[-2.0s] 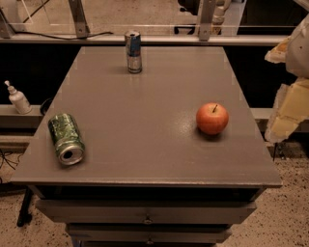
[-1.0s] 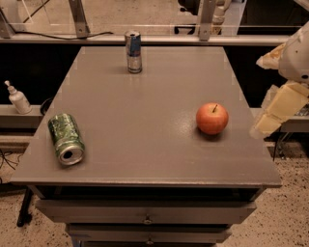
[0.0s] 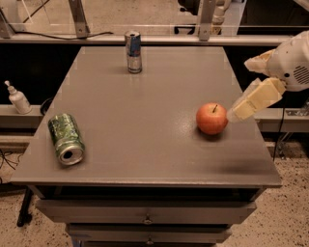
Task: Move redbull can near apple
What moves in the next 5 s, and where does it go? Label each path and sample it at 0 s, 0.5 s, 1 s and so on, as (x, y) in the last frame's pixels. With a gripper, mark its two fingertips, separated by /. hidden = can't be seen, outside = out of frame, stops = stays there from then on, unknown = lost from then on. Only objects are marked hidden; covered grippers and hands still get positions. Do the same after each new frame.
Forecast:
robot gripper: (230, 117)/(246, 64) (233, 118)/(250, 66) (230, 104)/(247, 58) (213, 82)/(231, 43) (174, 54)/(193, 20) (171, 55)/(191, 21) (161, 58)/(186, 24) (154, 60)/(178, 28) (142, 61)/(166, 32) (132, 61)/(155, 35) (127, 57)/(145, 36)

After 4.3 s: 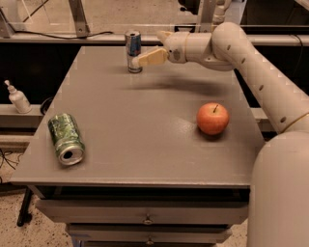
blue and silver Red Bull can: (134, 52) (134, 52) (134, 52) (136, 51) (141, 48) (158, 44) (181, 55) (208, 71) (229, 77) (235, 78) (237, 83)
robot gripper: (134, 62)/(158, 34) (128, 58)/(149, 36) (123, 54)/(139, 37) (122, 50)/(133, 38) (130, 44)/(137, 37) (146, 40)/(152, 32) (169, 51)/(176, 41) (196, 67)/(203, 55) (216, 74)/(223, 63) (223, 74)/(230, 64) (225, 79)/(231, 69)

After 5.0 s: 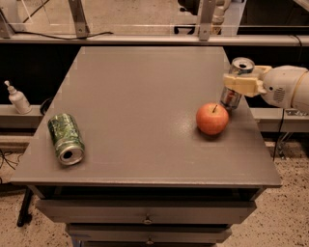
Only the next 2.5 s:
blue and silver Red Bull can: (237, 83) (234, 87) (231, 91) (229, 95) stops
robot gripper: (225, 79)/(231, 69) (222, 83)/(229, 73) (219, 87)/(226, 77) (216, 91)/(227, 78) (218, 100)/(246, 76) (221, 107)/(263, 74)

